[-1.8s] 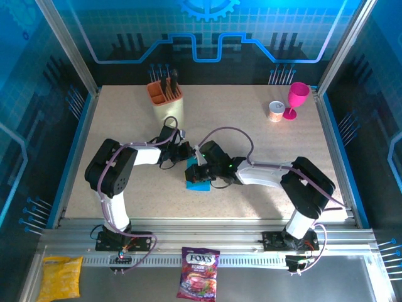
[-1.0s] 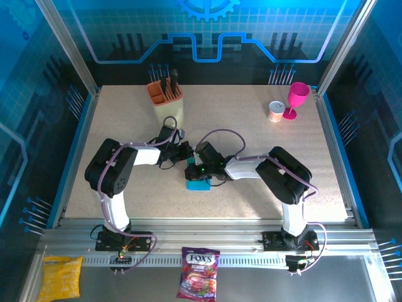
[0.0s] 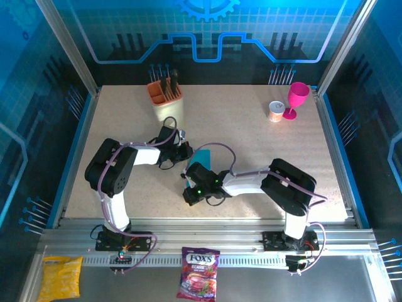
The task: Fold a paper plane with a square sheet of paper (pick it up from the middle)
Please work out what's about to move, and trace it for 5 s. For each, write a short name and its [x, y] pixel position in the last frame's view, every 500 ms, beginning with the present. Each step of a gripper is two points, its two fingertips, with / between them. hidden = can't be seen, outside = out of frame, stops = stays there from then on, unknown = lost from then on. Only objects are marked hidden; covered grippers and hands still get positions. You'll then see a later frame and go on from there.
robot's left gripper: [192, 154]/[192, 154] [191, 155]/[191, 155] [191, 149]/[191, 149] [191, 151]/[191, 150] [193, 158]/[194, 158] [200, 163]/[200, 163] [198, 152]/[199, 152] [195, 148]/[195, 148] [195, 152]/[195, 152] stops
robot's right gripper: [186, 198]/[187, 198] [213, 174]/[213, 174] [217, 177]/[219, 178] [202, 171]/[203, 171] [198, 176]/[198, 176] [204, 181]/[205, 181] [207, 178]/[207, 178] [207, 178]/[207, 178] [208, 179]/[208, 179] [205, 173]/[205, 173] [192, 170]/[192, 170]

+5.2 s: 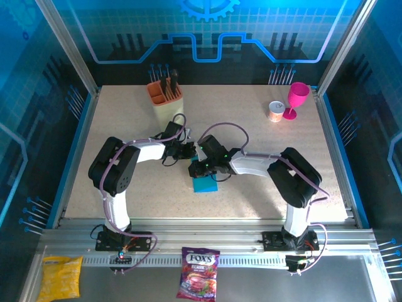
robot's left gripper: [194, 154]/[194, 154] [194, 153]/[194, 153] [194, 153]/[194, 153] [195, 155]/[195, 155] [195, 155]/[195, 155] [195, 155]/[195, 155] [195, 155]/[195, 155] [195, 155]/[195, 155] [196, 153]/[196, 153] [198, 173]/[198, 173] [197, 172]/[198, 172]
robot's right gripper: [190, 174]/[190, 174] [192, 175]/[193, 175] [192, 177]/[193, 177] [193, 182]/[193, 181] [192, 187]/[192, 186] [193, 195]/[193, 194] [202, 200]/[202, 200] [194, 187]/[194, 187] [197, 190]/[197, 190] stops

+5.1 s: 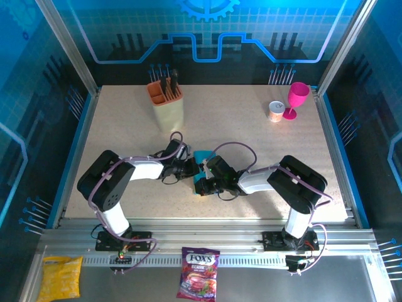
robot's left gripper: [198, 171]/[198, 171] [198, 168]/[198, 168] [198, 161]/[198, 161] [197, 153]/[197, 153] [193, 143]/[193, 143] [185, 139]/[186, 139] [193, 162]/[198, 162] stops
robot's right gripper: [196, 190]/[196, 190] [196, 189]/[196, 189] [195, 188]/[195, 188] [195, 188]/[195, 188] [194, 188]/[194, 188] [196, 180]/[201, 179] [217, 175]/[228, 176] [217, 180]/[227, 182] [215, 182]/[224, 184] [213, 184]/[221, 186] [210, 184]/[218, 186]

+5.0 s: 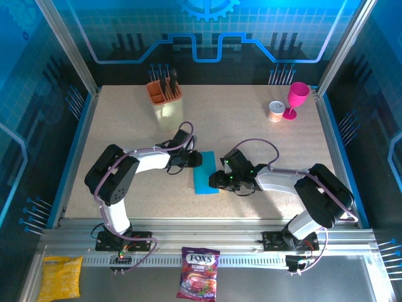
robot's left gripper: [195, 161]/[200, 161] [196, 161]/[200, 161] [196, 163]/[201, 162] [196, 166]/[201, 166] [196, 166]/[201, 165] [196, 166]/[201, 165] [197, 166]/[201, 165] [194, 160]/[204, 160] [198, 183]/[211, 188] [210, 184]/[223, 192] [213, 184]/[220, 189]
robot's right gripper: [210, 184]/[218, 186] [213, 185]/[222, 186] [213, 184]/[222, 186] [213, 185]/[222, 187] [211, 183]/[219, 185] [209, 179]/[216, 181] [208, 171]/[213, 173] [210, 171]/[211, 171] [212, 174]/[213, 174] stops

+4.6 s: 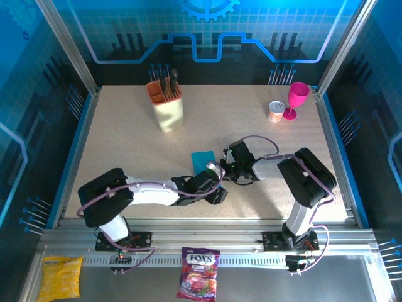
robot's left gripper: [211, 183]/[223, 192] [214, 184]/[219, 187] [216, 182]/[216, 182] [217, 189]/[217, 189] [217, 189]/[217, 189] [212, 183]/[212, 184] [208, 181]/[209, 181] [205, 179]/[205, 179] stops
robot's right gripper: [212, 175]/[213, 175] [212, 175]/[212, 175] [213, 171]/[219, 174] [218, 161]/[218, 161] [215, 167]/[215, 167] stops

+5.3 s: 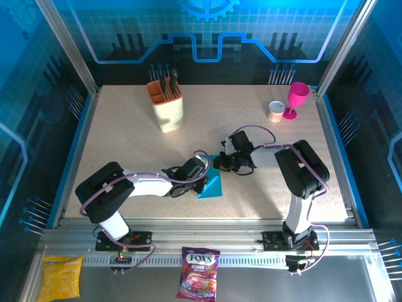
robot's left gripper: [203, 180]/[203, 180] [203, 180]/[203, 180] [203, 180]/[203, 180] [203, 180]/[203, 180] [199, 173]/[207, 176] [207, 182]/[207, 182] [206, 189]/[206, 190] [208, 189]/[208, 189] stops
robot's right gripper: [213, 167]/[213, 167] [214, 166]/[215, 166] [210, 178]/[211, 178] [210, 179]/[210, 179] [209, 179]/[210, 179] [209, 179]/[209, 179] [209, 179]/[209, 179] [211, 179]/[211, 179] [209, 184]/[209, 184] [215, 174]/[215, 175] [220, 172]/[220, 172]

